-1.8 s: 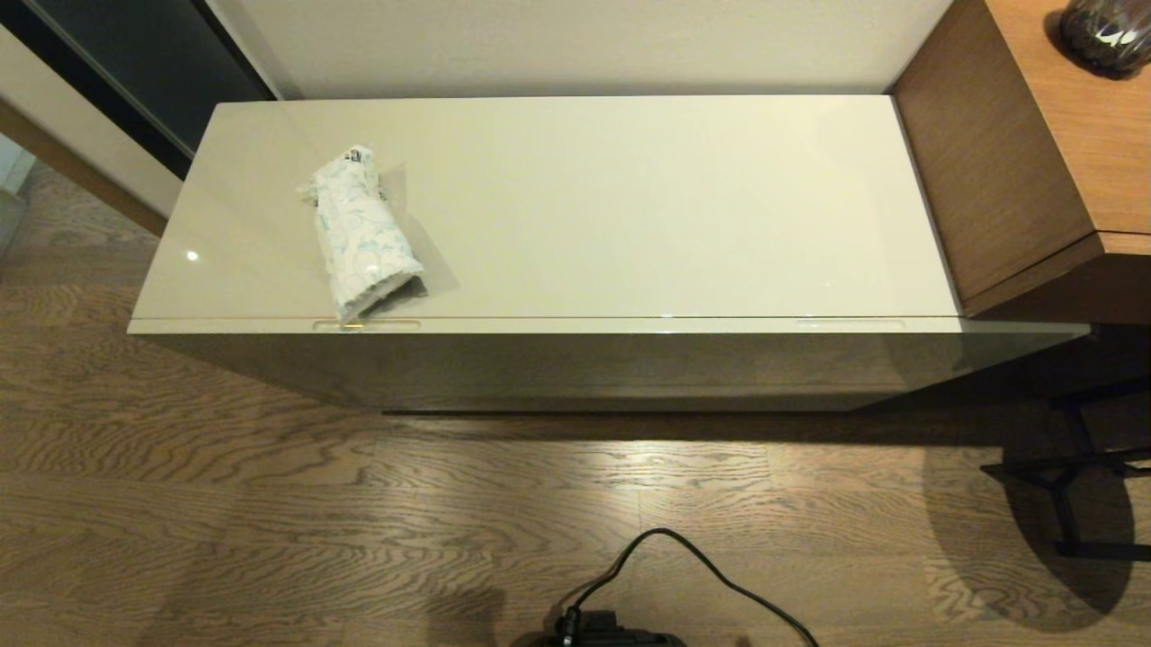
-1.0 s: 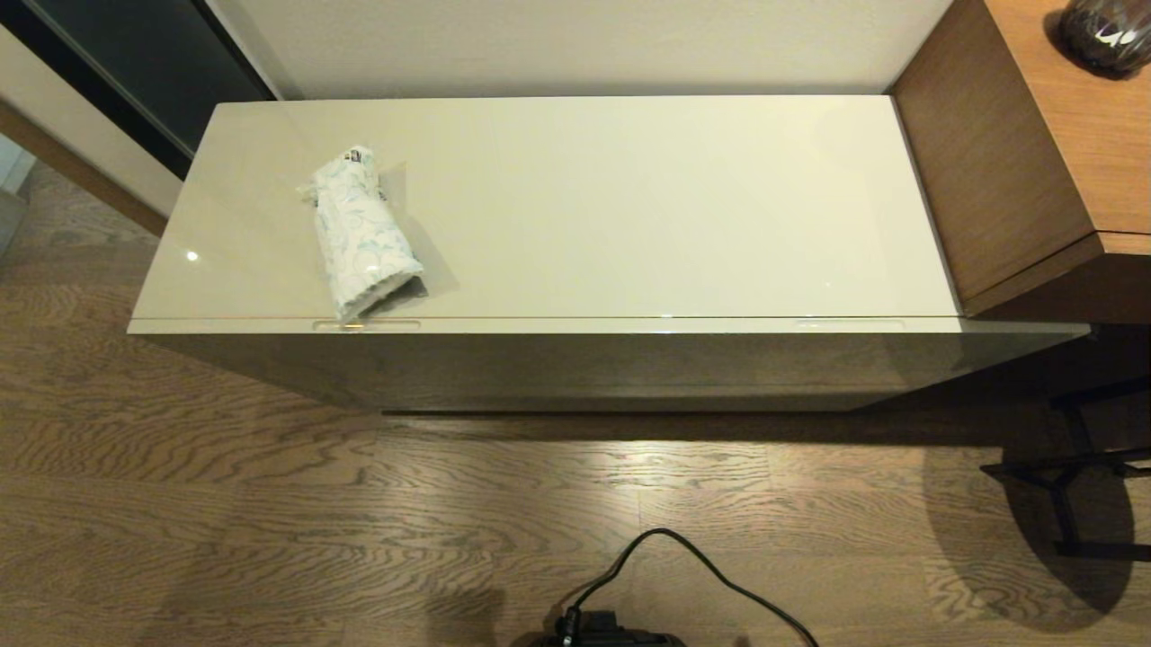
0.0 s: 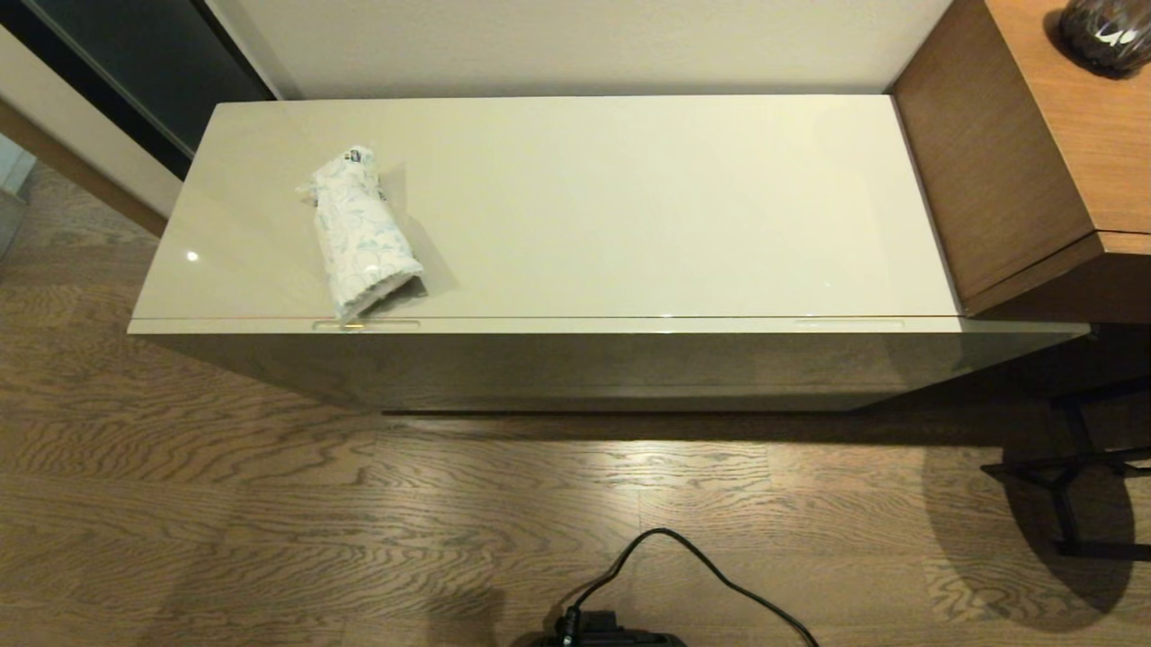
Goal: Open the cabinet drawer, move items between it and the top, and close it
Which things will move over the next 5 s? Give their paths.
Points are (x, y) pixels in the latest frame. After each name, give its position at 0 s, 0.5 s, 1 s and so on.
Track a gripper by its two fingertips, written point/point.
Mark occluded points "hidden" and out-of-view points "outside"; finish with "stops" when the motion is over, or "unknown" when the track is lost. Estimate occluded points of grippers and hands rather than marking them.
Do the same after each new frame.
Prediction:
robot's left gripper: outside outside (141, 360)/(146, 360) (288, 318)/(292, 318) (333, 370)/(337, 369) (346, 364)/(350, 364) (378, 359)/(381, 359) (389, 351)/(392, 350) (378, 345)/(381, 345) (374, 323)/(377, 323) (376, 330)/(379, 330)
robot's right gripper: outside outside (1138, 390)/(1140, 391) (964, 346)/(967, 347) (910, 343)/(913, 344) (884, 337)/(886, 338) (869, 347)/(872, 347) (866, 348)/(868, 349) (861, 351)/(863, 352) (859, 359)/(862, 359) (855, 358)/(857, 359)

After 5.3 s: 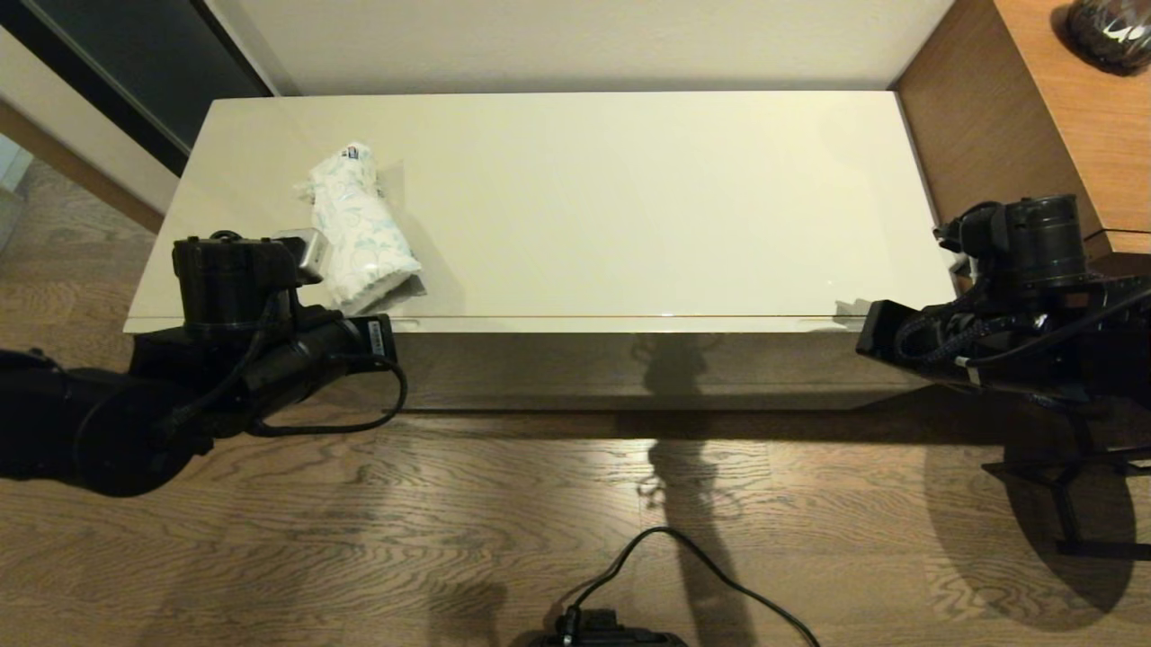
glossy beige cabinet drawer: (608, 358) (608, 358) (608, 358) (608, 359) (609, 364) (610, 370) (612, 381) (615, 407) (615, 392) (614, 387) (613, 382)
robot's left gripper: (377, 328)/(380, 328) (377, 330)/(380, 330) (378, 335)/(381, 334) (381, 341)/(384, 341) (386, 359)/(390, 359) (384, 372)/(387, 372) (375, 404)/(378, 404) (353, 504)/(357, 504) (340, 520)/(344, 520) (317, 563)/(321, 563) (325, 436)/(328, 435)
robot's right gripper: (854, 352)/(856, 352) (850, 338)/(853, 338) (843, 339)/(846, 339) (837, 352)/(839, 353) (840, 380)/(842, 381) (852, 396)/(854, 397) (876, 444)/(878, 445) (939, 514)/(942, 514) (993, 520)/(996, 520) (992, 530)/(995, 530) (935, 476)/(937, 477)

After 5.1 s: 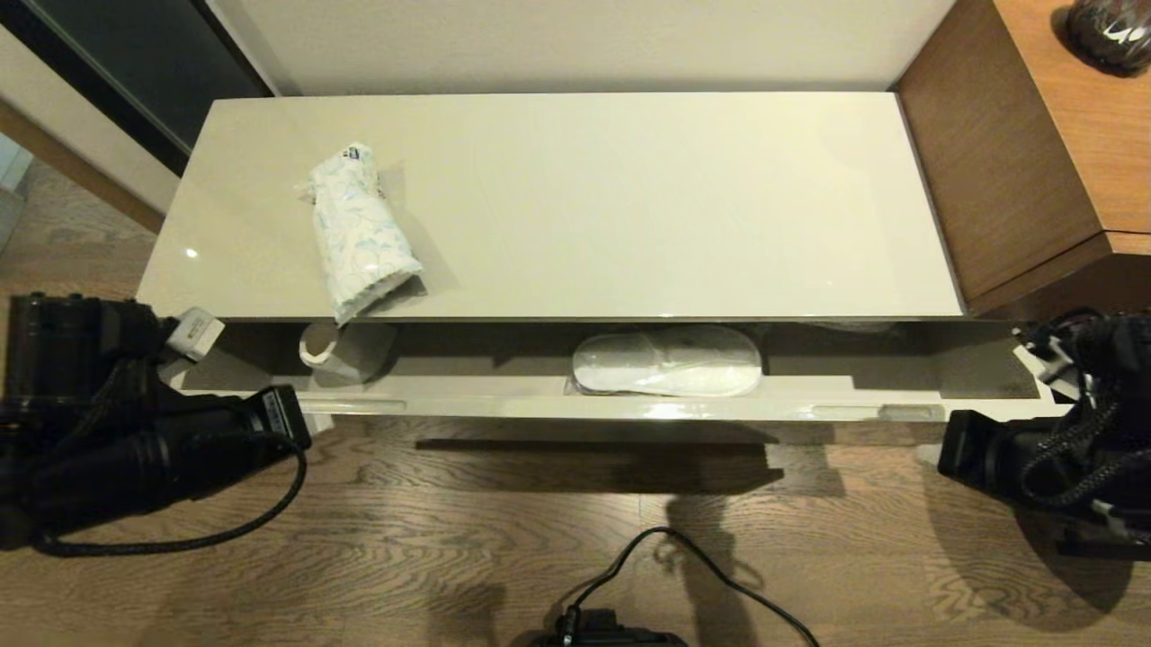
glossy beige cabinet drawer: (613, 381) (612, 376) (615, 385) (615, 417) (613, 446) (611, 460) (611, 460) (611, 460) (610, 473) stops
robot's left gripper: (326, 422)/(329, 421) (355, 373)/(358, 372) (364, 392)/(367, 390) (364, 404)/(367, 403) (349, 495)/(352, 493) (300, 574)/(304, 573) (311, 487)/(314, 485) (333, 502)/(336, 500) (343, 557)/(346, 555) (327, 625)/(331, 624) (306, 505)/(309, 503)
robot's right gripper: (907, 461)/(910, 462) (880, 407)/(882, 408) (925, 341)/(928, 342) (908, 385)/(910, 386) (920, 541)/(922, 542) (999, 630)/(1003, 631) (959, 553)/(961, 554) (921, 542)/(923, 543) (914, 588)/(917, 589) (940, 643)/(943, 644) (988, 569)/(990, 570)

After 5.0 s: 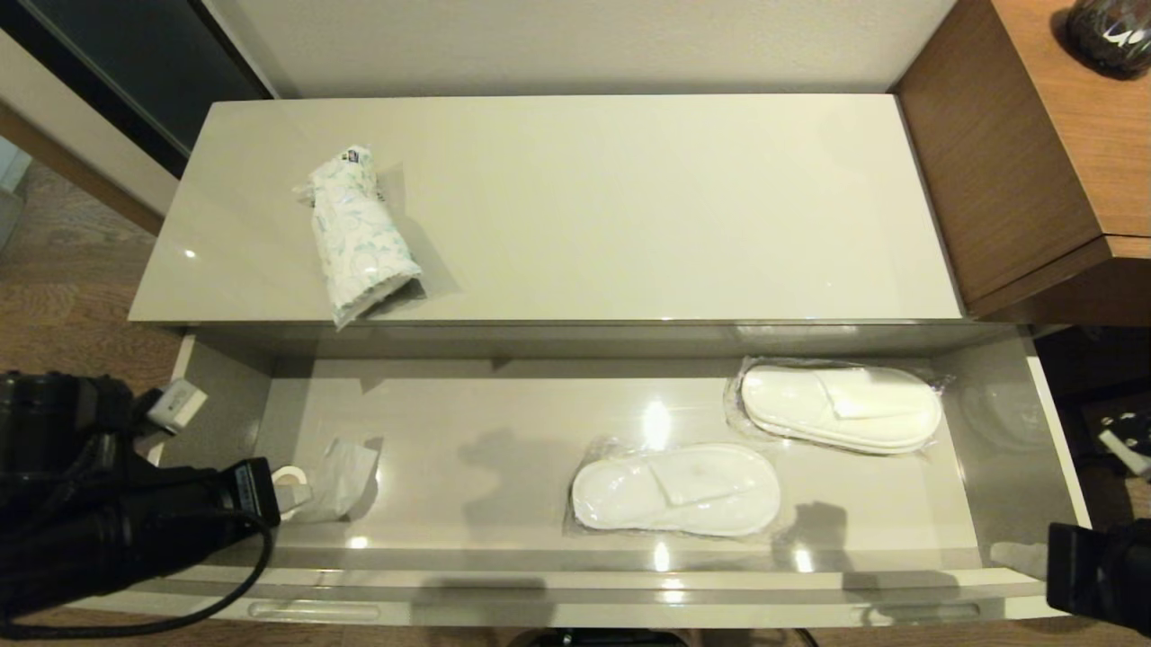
robot's left gripper: (306, 505)/(309, 503) (252, 502)/(256, 500) (92, 614)/(97, 612) (50, 630)/(56, 628) (61, 627)/(66, 626) (65, 636)/(70, 635) (74, 642)/(79, 640) (73, 642)/(79, 640) (71, 637)/(76, 635) (72, 621)/(77, 620) (80, 595)/(85, 593)
robot's right gripper: (988, 569)/(990, 570) (1060, 570)/(1063, 570) outside outside outside outside outside outside outside outside outside

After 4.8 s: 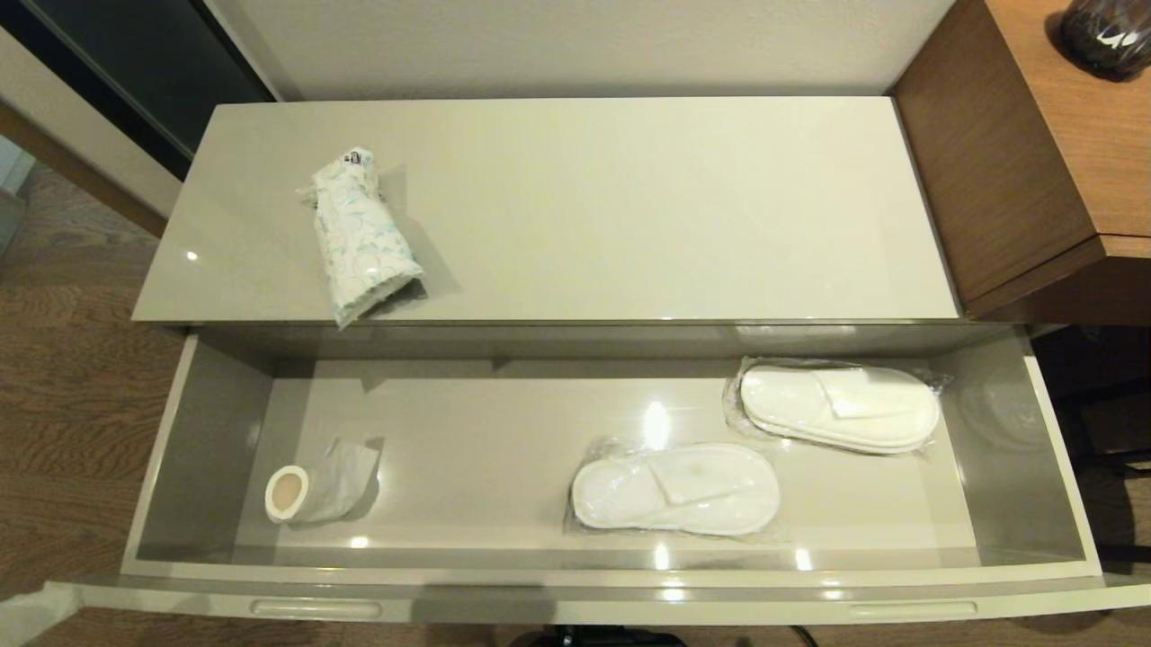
white patterned wet wipes pack: (362, 234) (362, 234) (363, 235) (364, 235) (369, 229) (374, 223) (377, 222) (381, 218) (384, 219) (377, 214) (347, 196)
robot's left gripper: (70, 609)/(75, 608) (139, 524)/(145, 522) (236, 361)/(240, 359) (332, 232)/(335, 231) (359, 245)/(362, 244) (328, 222)/(341, 213) (318, 235)/(366, 202) (353, 259)/(415, 227) (358, 279)/(425, 253) (382, 260)/(416, 247) (356, 243)/(384, 232)

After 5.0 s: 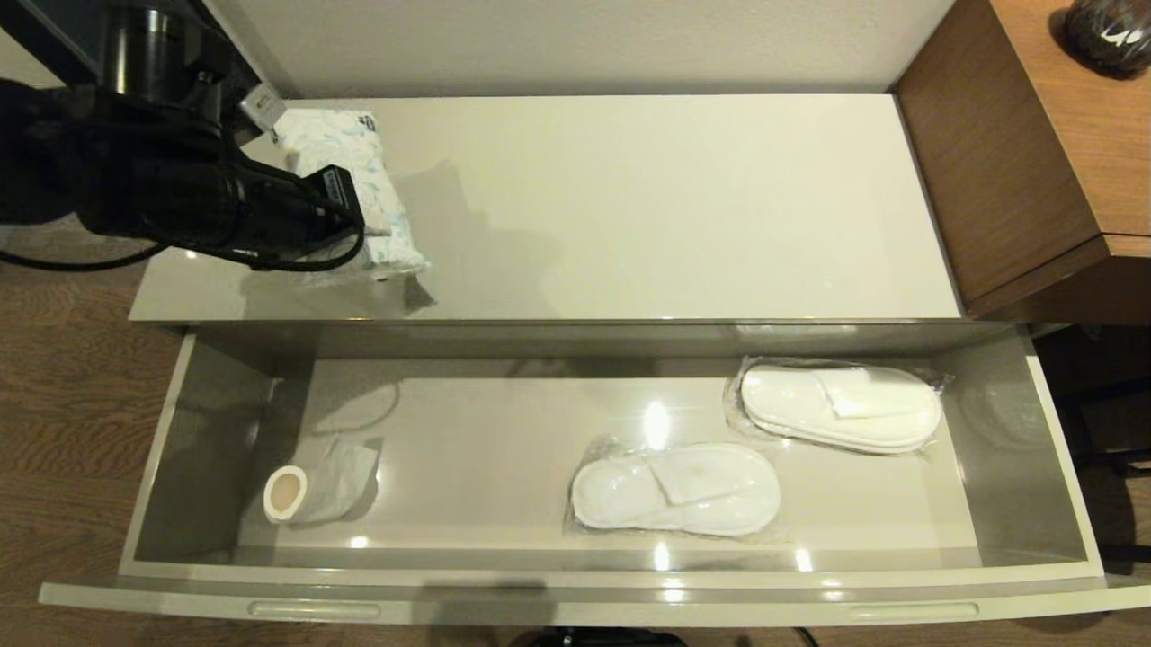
white patterned wet wipes pack: (347, 196) (231, 323) (140, 478) (211, 515) (300, 514) (391, 473) (433, 442) stops
robot's left gripper: (356, 243)/(384, 232) (238, 375)/(276, 355) (155, 522)/(201, 490) (227, 552)/(268, 522) (283, 540)/(319, 511) (265, 556)/(342, 495) (268, 519)/(319, 487) (109, 528)/(114, 526) outside outside outside

